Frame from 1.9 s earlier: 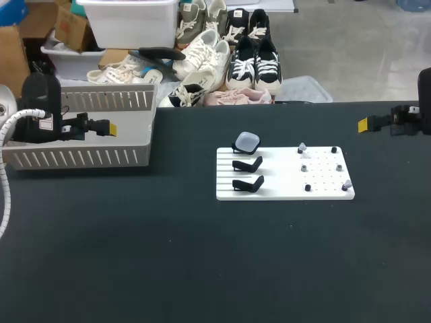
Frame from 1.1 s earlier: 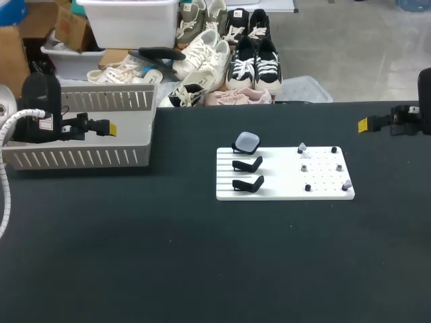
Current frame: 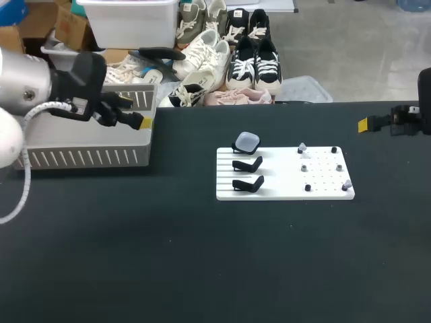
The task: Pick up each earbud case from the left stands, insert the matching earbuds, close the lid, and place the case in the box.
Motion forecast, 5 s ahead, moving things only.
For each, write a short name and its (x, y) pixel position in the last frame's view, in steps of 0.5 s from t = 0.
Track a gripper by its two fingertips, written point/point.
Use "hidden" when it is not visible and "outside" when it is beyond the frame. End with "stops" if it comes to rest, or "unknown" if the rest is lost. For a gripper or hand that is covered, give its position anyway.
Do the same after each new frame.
robot's left gripper: (132, 104)/(151, 122) (174, 100)/(182, 125) (206, 113)/(209, 138) (221, 126)/(224, 148) (230, 130)/(231, 149) (236, 134)/(237, 151) (240, 133)/(241, 149) (241, 135)/(242, 149) (242, 137)/(242, 149) (245, 138)/(245, 148) (244, 136)/(244, 143)

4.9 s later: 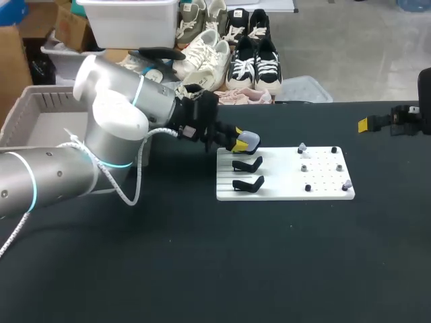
lavender earbud case: (248, 141) (236, 116) (231, 124) (222, 129) (220, 130) (232, 134) (245, 139) (253, 143) stops
robot's left gripper: (245, 139)/(246, 146) (235, 114)/(235, 121) (228, 119)/(227, 127) (220, 128)/(219, 136) (219, 128)/(218, 136) (227, 130)/(227, 139) (245, 139)/(245, 147) (254, 142)/(253, 151) stops
robot's right gripper: (361, 128)/(390, 130) (361, 128)/(390, 130) (361, 128)/(390, 130) (361, 128)/(390, 130) (361, 128)/(390, 130) (354, 130)/(383, 128) (337, 140)/(363, 127) (313, 155)/(336, 133) (287, 156)/(310, 133) (284, 161)/(308, 139) (282, 162)/(306, 141)

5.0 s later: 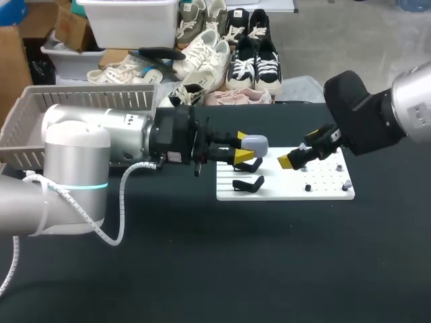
robot's right gripper: (282, 162)/(306, 141) (267, 159)/(292, 138) (261, 155)/(287, 136) (260, 152)/(286, 133) (259, 151)/(286, 133) (260, 149)/(287, 131) (261, 132)/(290, 114) (294, 144)/(326, 119) (322, 166)/(359, 142) (329, 185)/(368, 165) (331, 190)/(369, 174)

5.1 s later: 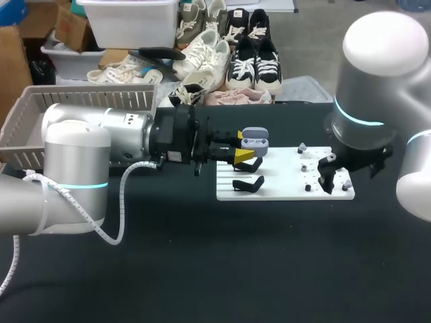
robot's right gripper: (332, 189)/(369, 173) (339, 189)/(361, 180) (341, 187)/(358, 181) (343, 187)/(357, 181) (345, 188)/(355, 184) (347, 188)/(353, 186) (346, 185)/(352, 183) (338, 172)/(344, 169) (313, 161)/(319, 158) (282, 158)/(288, 154) (280, 156)/(286, 152)

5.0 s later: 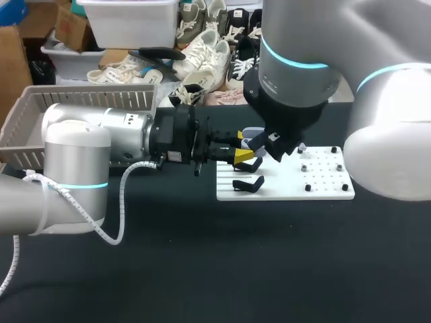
lavender earbud: hidden hidden (282, 141) (281, 137) (277, 132) (271, 134) (261, 135) (259, 136) (259, 137) stops
robot's right gripper: (280, 156)/(286, 152) (278, 149)/(286, 147) (280, 145)/(288, 143) (280, 139)/(288, 139) (272, 132)/(280, 132) (269, 137)/(277, 139) (257, 135)/(264, 136) (257, 136)/(264, 137) (257, 138)/(264, 139) (258, 138)/(265, 139) (257, 143)/(264, 144)

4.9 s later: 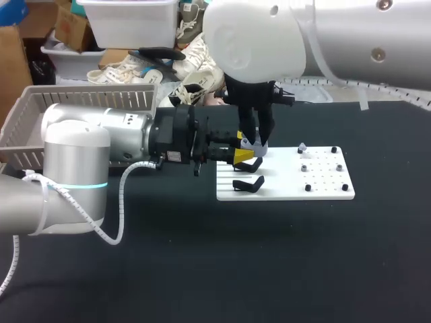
robot's right gripper: (257, 143)/(264, 144) (246, 133)/(268, 137) (277, 102)/(311, 109) (304, 120)/(344, 129) (307, 132)/(336, 140) (303, 140)/(324, 149) (297, 143)/(315, 150) (296, 145)/(311, 151) (298, 145)/(311, 150) (299, 147)/(310, 152) (300, 149)/(306, 151)

